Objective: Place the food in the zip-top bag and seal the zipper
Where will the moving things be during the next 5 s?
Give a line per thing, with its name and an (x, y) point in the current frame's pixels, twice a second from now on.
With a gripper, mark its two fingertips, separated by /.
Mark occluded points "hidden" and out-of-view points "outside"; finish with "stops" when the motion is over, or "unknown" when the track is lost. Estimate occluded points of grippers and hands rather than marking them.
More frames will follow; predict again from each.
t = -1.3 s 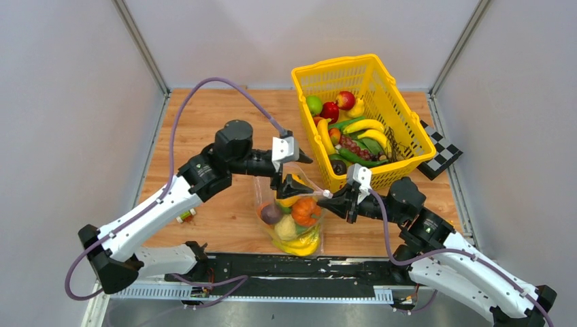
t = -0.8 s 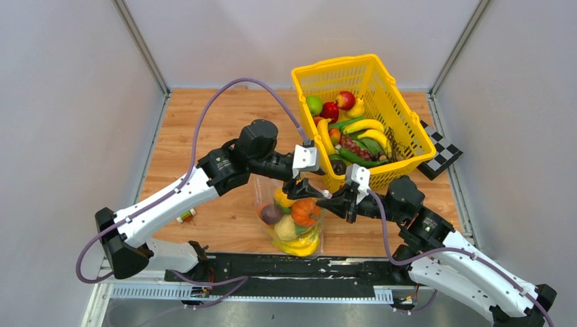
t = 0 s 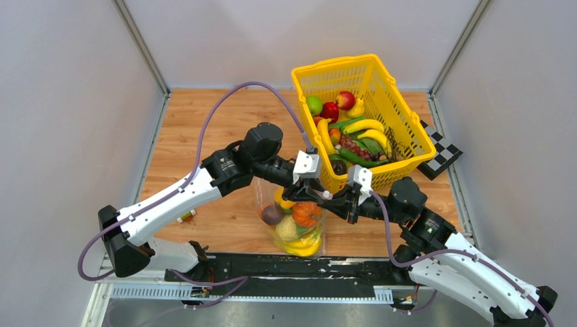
robot's left gripper: (325, 193)/(323, 203) (328, 189)/(325, 205) (330, 193)/(329, 197) (329, 193)/(329, 194) (326, 194)/(326, 194) (318, 196)/(318, 196) (314, 194)/(314, 194) (306, 192)/(306, 192) (309, 194)/(309, 194) (301, 193)/(301, 194) (280, 194)/(280, 194)
robot's right gripper: (317, 203)/(317, 202) (317, 203)/(317, 202) (317, 203)/(317, 202) (318, 204)/(321, 194) (317, 197)/(317, 196) (318, 197)/(318, 196) (319, 199)/(319, 198) (318, 204)/(320, 197) (309, 195)/(310, 191) (316, 193)/(316, 192) (323, 189)/(324, 188)

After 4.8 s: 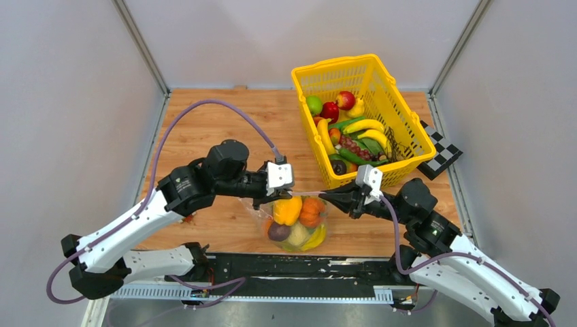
clear zip-top bag of toy food: (291, 220) (295, 216) (296, 213) (289, 209) (277, 199) (266, 191) (260, 191) (258, 196) (257, 200) stops
robot's left gripper: (290, 194)/(290, 194) (267, 194)/(267, 194) (247, 189)/(248, 190) (227, 173)/(243, 191) (212, 162)/(240, 176) (217, 174)/(244, 178) (226, 188)/(251, 188) (232, 193)/(256, 193) (224, 177)/(250, 179) (209, 154)/(239, 157) (195, 159)/(222, 152)
robot's right gripper: (319, 193)/(320, 192) (325, 186)/(326, 185) (323, 182)/(324, 181) (300, 171)/(301, 170) (273, 153)/(273, 153) (262, 148)/(274, 135) (270, 178)/(284, 163) (270, 208)/(284, 193) (280, 183)/(299, 163) (310, 144)/(338, 128) (367, 132)/(400, 126)

